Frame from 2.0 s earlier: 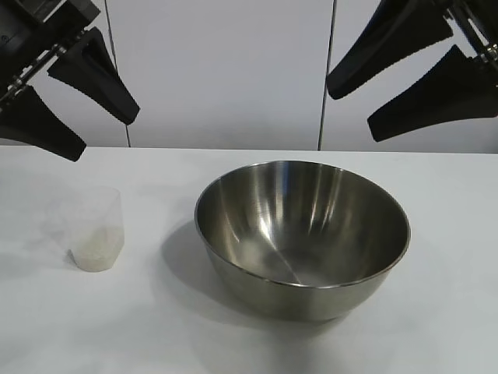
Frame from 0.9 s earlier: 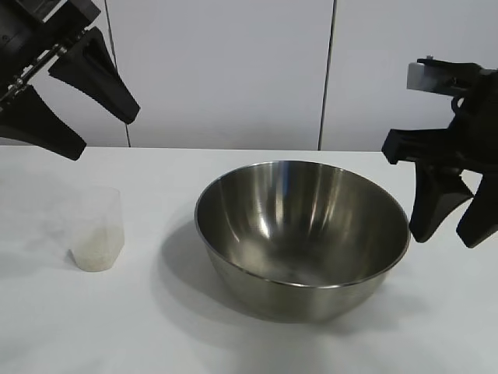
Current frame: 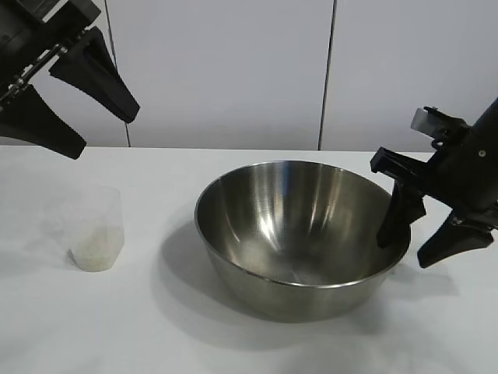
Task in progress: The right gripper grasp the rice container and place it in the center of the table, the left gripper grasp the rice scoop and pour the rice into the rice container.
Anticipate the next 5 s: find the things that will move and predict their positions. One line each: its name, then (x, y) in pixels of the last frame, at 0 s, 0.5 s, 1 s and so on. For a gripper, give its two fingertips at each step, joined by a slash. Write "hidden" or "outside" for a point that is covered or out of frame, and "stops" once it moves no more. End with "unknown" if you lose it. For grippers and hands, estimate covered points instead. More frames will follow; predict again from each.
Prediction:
stainless steel bowl: (302, 240) (289, 203) (227, 224) (214, 239) stops
right gripper: (383, 244)/(423, 263) (370, 214)/(382, 218) (316, 228)/(328, 230) (319, 198)/(346, 206) (338, 140)/(387, 155) (467, 64)/(496, 78) outside outside outside outside outside

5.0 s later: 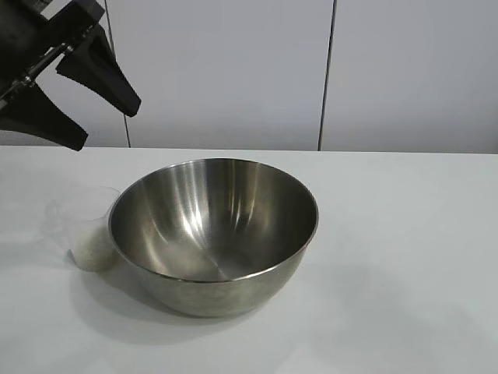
clear plastic measuring cup: (91, 228) (91, 228) (91, 228) (91, 228) (91, 228) (91, 228) (91, 228) (87, 208) (74, 163) (121, 124) (149, 115)
left gripper: (133, 112)/(80, 146) (102, 58)/(47, 69) outside outside (14, 195)/(13, 209) (37, 216)/(36, 227) (59, 227)/(59, 235) (63, 187)/(60, 195) (50, 131)/(46, 139) (115, 75)/(109, 85) (170, 62)/(163, 73)

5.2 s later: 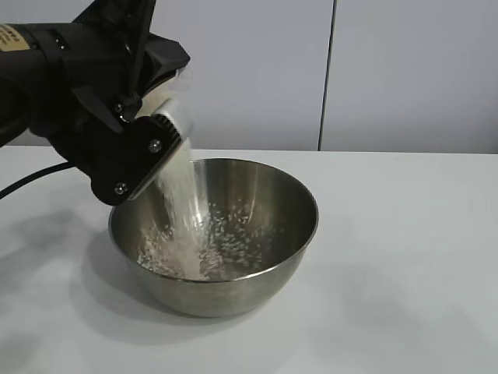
clear plastic measuring cup: (158, 112) (144, 90) (90, 92) (40, 163) (33, 216) (43, 228) (48, 234) stops
left gripper: (188, 58)/(181, 69) (155, 39)/(149, 47) (68, 53)/(64, 60) outside outside outside outside outside outside outside outside

